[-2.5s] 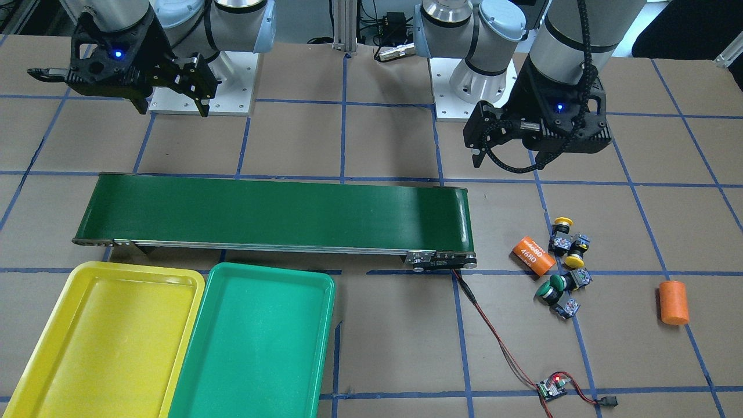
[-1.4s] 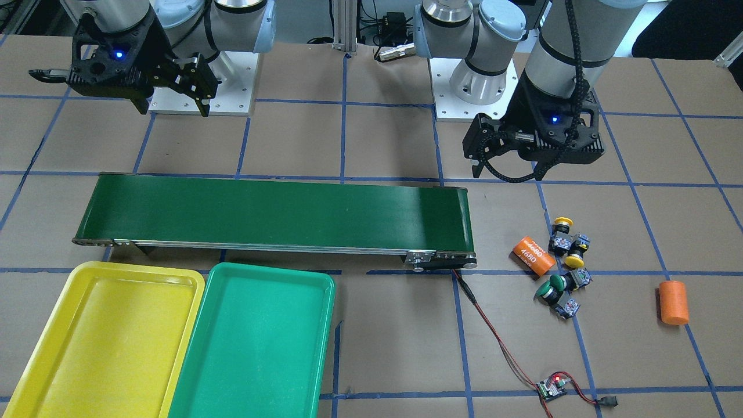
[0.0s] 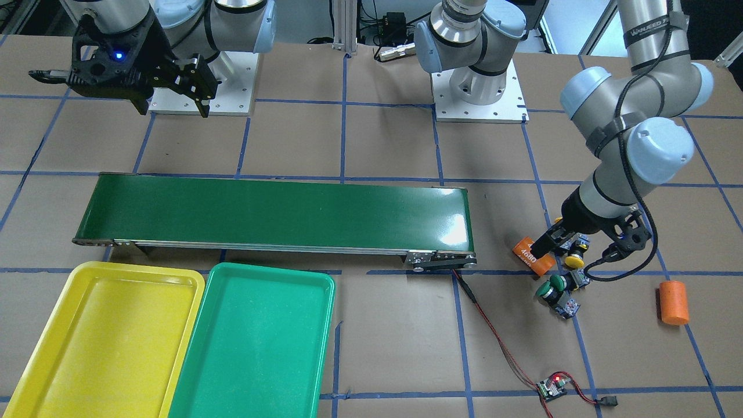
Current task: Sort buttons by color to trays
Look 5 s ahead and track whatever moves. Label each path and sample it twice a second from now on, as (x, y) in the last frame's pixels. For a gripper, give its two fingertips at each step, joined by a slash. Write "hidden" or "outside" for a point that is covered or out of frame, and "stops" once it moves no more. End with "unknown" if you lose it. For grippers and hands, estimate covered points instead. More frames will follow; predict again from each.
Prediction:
orange cylinder marked 4680: (534, 255) (534, 255) (517, 246) (487, 229) (458, 212) (441, 204) (437, 205) (432, 207) (422, 207) (412, 206) (402, 206)
robot's left gripper: (562, 234)/(533, 255) (544, 238)/(521, 261) (543, 258)/(527, 272) (546, 243)/(534, 257) (481, 206)/(473, 224) (444, 197)/(443, 218) (451, 194)/(451, 220) (470, 184)/(466, 223) (558, 193)/(538, 225) (656, 215)/(624, 234) (703, 256)/(664, 262)

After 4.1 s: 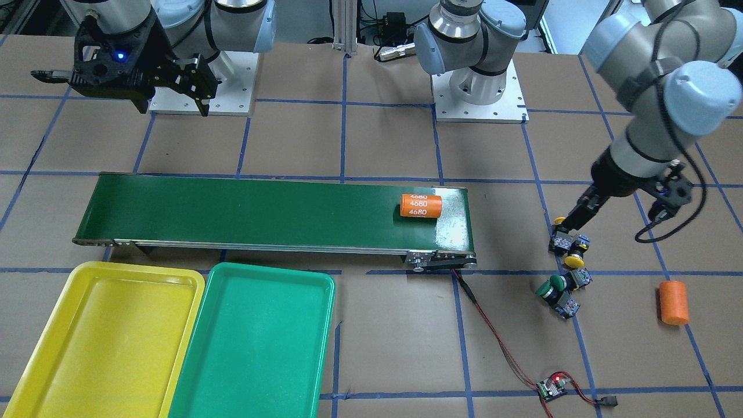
orange cylinder marked 4680: (420, 207) (410, 206) (401, 206) (391, 206) (382, 206) (373, 206) (362, 205) (349, 204) (339, 204) (329, 203) (320, 203)
plain orange cylinder: (673, 302) (673, 302) (673, 302) (673, 302) (671, 302) (669, 303) (639, 289) (556, 251) (495, 228) (447, 212) (439, 211)
robot's left gripper: (580, 196)/(558, 226) (669, 221)/(635, 238) (706, 263)/(666, 266) (722, 303)/(677, 290) (697, 311)/(658, 293) (677, 309)/(656, 300) (657, 296)/(636, 287) (569, 258)/(549, 240) (484, 218)/(472, 197) (453, 222)/(447, 202) (441, 217)/(438, 197)

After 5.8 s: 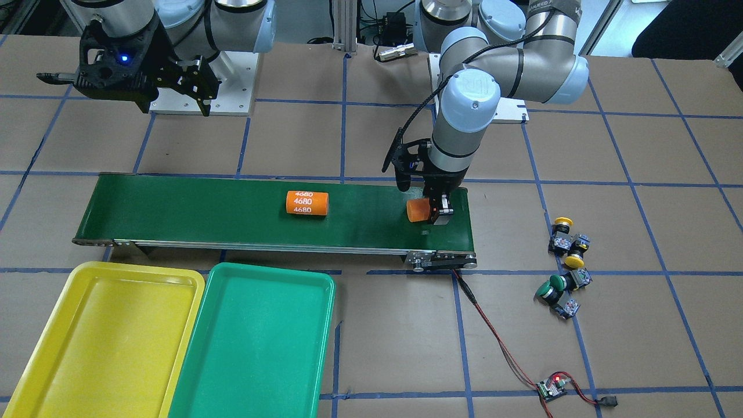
orange cylinder marked 4680: (306, 203) (295, 202) (282, 202) (270, 201) (259, 201) (249, 201) (240, 201) (231, 200) (221, 200) (210, 199) (200, 199)
plain orange cylinder: (426, 209) (417, 213) (405, 212) (392, 209) (382, 209) (372, 209) (364, 209) (355, 209) (345, 209) (334, 208) (323, 208)
green push button: (558, 301) (558, 301) (558, 301) (558, 301) (558, 301) (558, 301) (539, 283) (508, 255) (478, 235) (450, 227) (421, 219)
robot's left gripper: (438, 228)/(428, 195) (523, 251)/(492, 213) (563, 278)/(520, 259) (578, 293)/(537, 281) (578, 311)/(539, 292) (570, 308)/(533, 288) (568, 304)/(535, 289) (530, 261)/(495, 254) (464, 217)/(432, 222) (437, 206)/(405, 215) (445, 209)/(406, 219)

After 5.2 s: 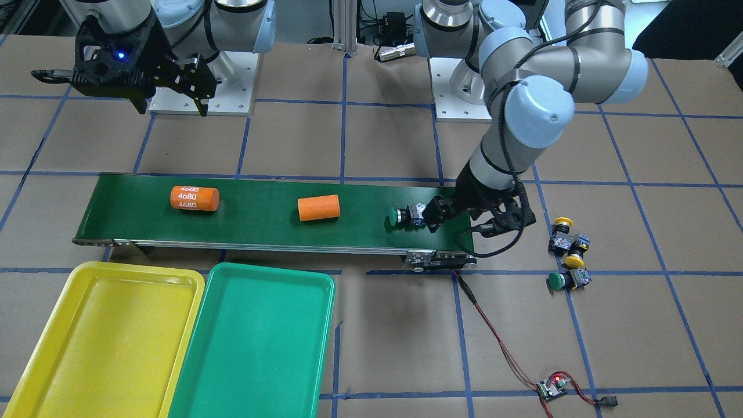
orange cylinder marked 4680: (195, 199) (185, 198) (175, 197) (165, 196) (154, 196) (144, 195) (134, 195) (124, 194) (114, 193) (103, 192) (91, 192)
plain orange cylinder: (318, 208) (308, 207) (299, 207) (289, 207) (279, 207) (268, 207) (258, 207) (248, 206) (238, 206) (228, 205) (218, 205)
green push button: (409, 216) (399, 215) (389, 214) (380, 214) (369, 214) (359, 214) (350, 213) (340, 213) (331, 213) (321, 212) (311, 212)
green push button: (570, 280) (570, 280) (570, 280) (570, 280) (570, 279) (570, 279) (569, 276) (566, 269) (562, 262) hidden hidden
robot's left gripper: (470, 218)/(432, 229) (545, 245)/(510, 257) (579, 256)/(547, 270) (585, 272)/(554, 285) (586, 276)/(552, 284) (591, 275)/(556, 282) (592, 274)/(556, 281) (586, 274)/(552, 281) (584, 270)/(555, 276) (535, 232)/(506, 244) (456, 199)/(437, 226)
robot's right gripper: (202, 112)/(145, 110) (202, 112)/(146, 110) (187, 123)/(128, 117) (183, 141)/(125, 133) (185, 146)/(131, 132) (185, 152)/(135, 133) (187, 159)/(140, 137) (199, 166)/(167, 134) (214, 173)/(192, 136) (232, 193)/(212, 156) (264, 211)/(247, 175)

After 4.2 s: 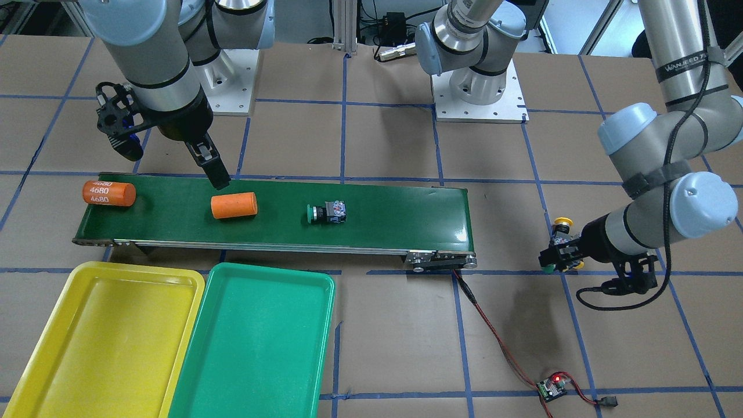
orange cylinder marked 4680: (109, 193) (97, 192) (85, 192) (72, 194) (58, 198) (44, 202) stops
plain orange cylinder: (233, 206) (223, 205) (213, 204) (203, 204) (192, 204) (182, 203) (172, 203) (162, 202) (153, 202) (144, 202) (134, 202)
green push button: (326, 212) (316, 212) (307, 211) (297, 212) (286, 212) (276, 212) (269, 231) (261, 252) (254, 274) (247, 297) (245, 313)
green push button: (561, 259) hidden hidden hidden hidden (395, 219) (386, 219) (377, 218) (368, 218) (358, 217) (349, 217)
robot's left gripper: (571, 256)/(541, 262) (499, 212)/(474, 233) (432, 198)/(418, 227) (413, 202)/(407, 233) (418, 196)/(409, 234) (501, 205)/(479, 237) (597, 216)/(574, 243) (628, 228)/(616, 258) (606, 232)/(599, 264) (590, 246)/(580, 274) (587, 243)/(575, 271)
robot's right gripper: (221, 184)/(200, 148) (246, 200)/(228, 163) (278, 218)/(261, 183) (289, 227)/(272, 192) (294, 229)/(277, 194) (294, 228)/(278, 196) (282, 229)/(275, 213) (277, 249)/(270, 233) (270, 292)/(263, 275) (258, 309)/(251, 291) (258, 320)/(252, 302)

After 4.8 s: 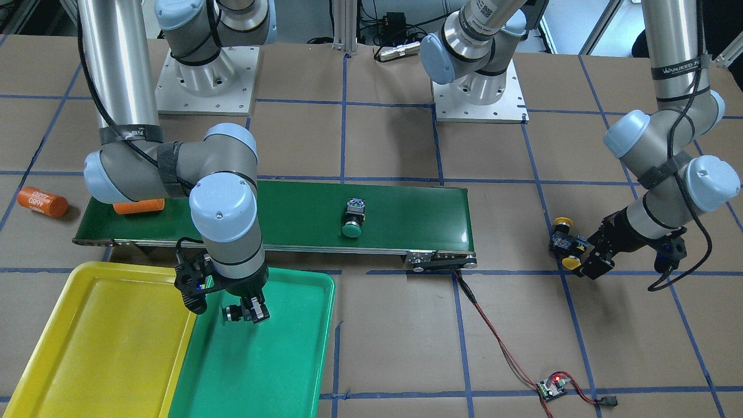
plain orange cylinder: (138, 202) (127, 201) (118, 200) (109, 199) (97, 203) (78, 215) (59, 228) (44, 238) stops
green push button: (353, 217) (343, 217) (334, 217) (325, 216) (316, 216) (307, 215) (297, 215) (288, 215) (279, 215) (272, 216) (265, 226)
yellow push button: (576, 254) (576, 254) (580, 254) (587, 254) (592, 254) hidden hidden hidden hidden (412, 221) (406, 220)
robot's left gripper: (587, 246)/(575, 274) (591, 240)/(578, 269) (589, 240)/(575, 269) (580, 244)/(566, 271) (611, 243)/(589, 261) (578, 223)/(542, 227) (504, 221)/(467, 215) (461, 221)/(426, 218) (446, 219)/(407, 216) (466, 219)/(422, 215) (554, 231)/(510, 225)
robot's right gripper: (257, 316)/(251, 299) (262, 325)/(252, 297) (269, 308)/(240, 277) (276, 258)/(231, 244) (264, 198)/(213, 191) (267, 193)/(216, 193) (273, 208)/(224, 208) (284, 223)/(237, 224) (294, 222)/(251, 222) (291, 220)/(254, 217) (278, 219)/(261, 218)

